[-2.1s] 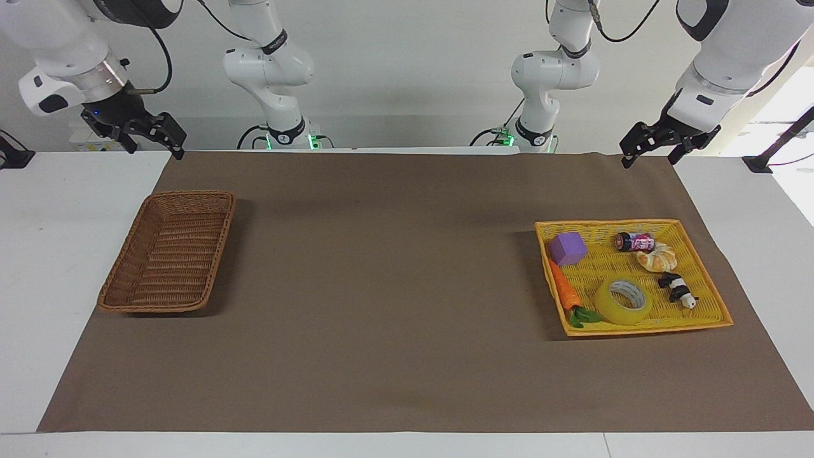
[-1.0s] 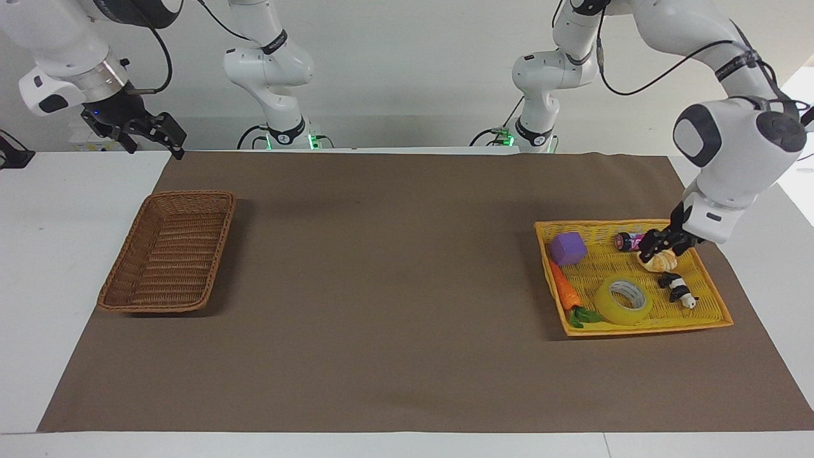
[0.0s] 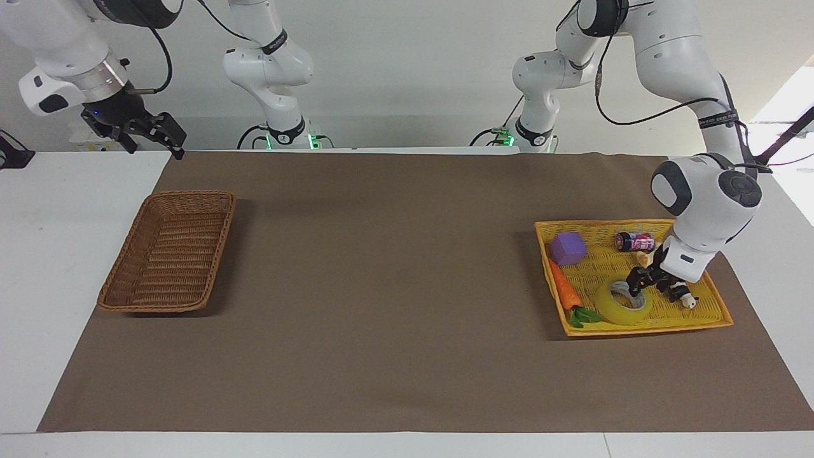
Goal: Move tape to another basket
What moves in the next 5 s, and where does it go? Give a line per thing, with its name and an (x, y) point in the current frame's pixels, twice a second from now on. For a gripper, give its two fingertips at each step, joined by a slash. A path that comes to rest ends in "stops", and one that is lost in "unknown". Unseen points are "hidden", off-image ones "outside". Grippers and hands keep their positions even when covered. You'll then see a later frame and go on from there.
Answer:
yellow tape roll: (623, 300) (623, 300) (623, 300) (617, 293) (567, 272) (464, 263) (445, 258) stops
robot's left gripper: (635, 294)/(661, 290) (627, 298)/(652, 295) (630, 300)/(639, 299) (637, 299)/(645, 298) (576, 277)/(585, 276) (470, 269)/(477, 268) (456, 265)/(463, 264) stops
robot's right gripper: (135, 150)/(179, 156) (135, 150)/(179, 156) (135, 150)/(179, 156) (135, 150)/(179, 156) (136, 149)/(180, 155) (179, 165)/(218, 155) (280, 225)/(300, 208) (361, 247)/(376, 232) (401, 252)/(415, 242) (412, 251)/(428, 240) (417, 252)/(432, 239)

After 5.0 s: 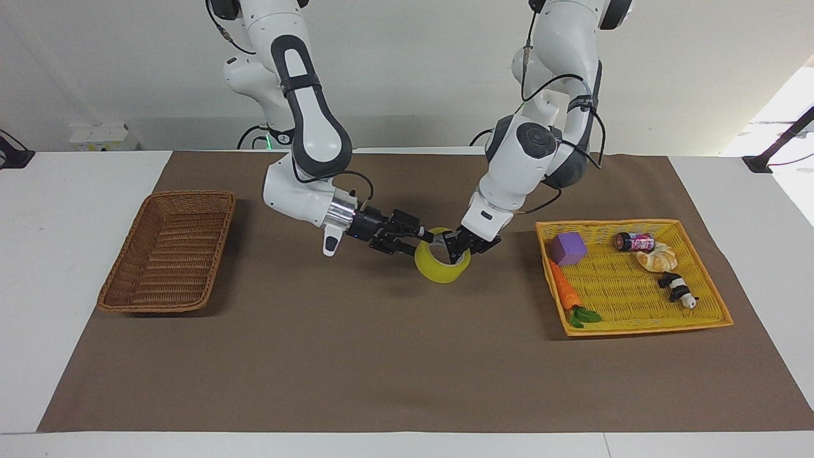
yellow tape roll: (441, 256) (442, 256) (442, 256) (398, 262) (283, 248) (193, 224) (179, 226) (181, 233) (175, 237) stops
robot's left gripper: (453, 262)/(461, 262) (454, 262)/(461, 262) (451, 254)/(470, 253) (523, 230)/(560, 227) (659, 219)/(699, 216) (679, 218)/(717, 212) (678, 182)/(722, 175) (667, 162)/(714, 156) (663, 159)/(709, 154) (653, 159)/(697, 157) (648, 159)/(691, 157)
robot's right gripper: (417, 252)/(432, 239) (421, 252)/(432, 243) (422, 252)/(433, 243) (397, 262)/(407, 254) (258, 252)/(263, 244) (160, 212)/(163, 205) (167, 226)/(170, 220) (163, 232)/(172, 220) (135, 235)/(159, 219) (117, 220)/(158, 203) (118, 172)/(163, 171)

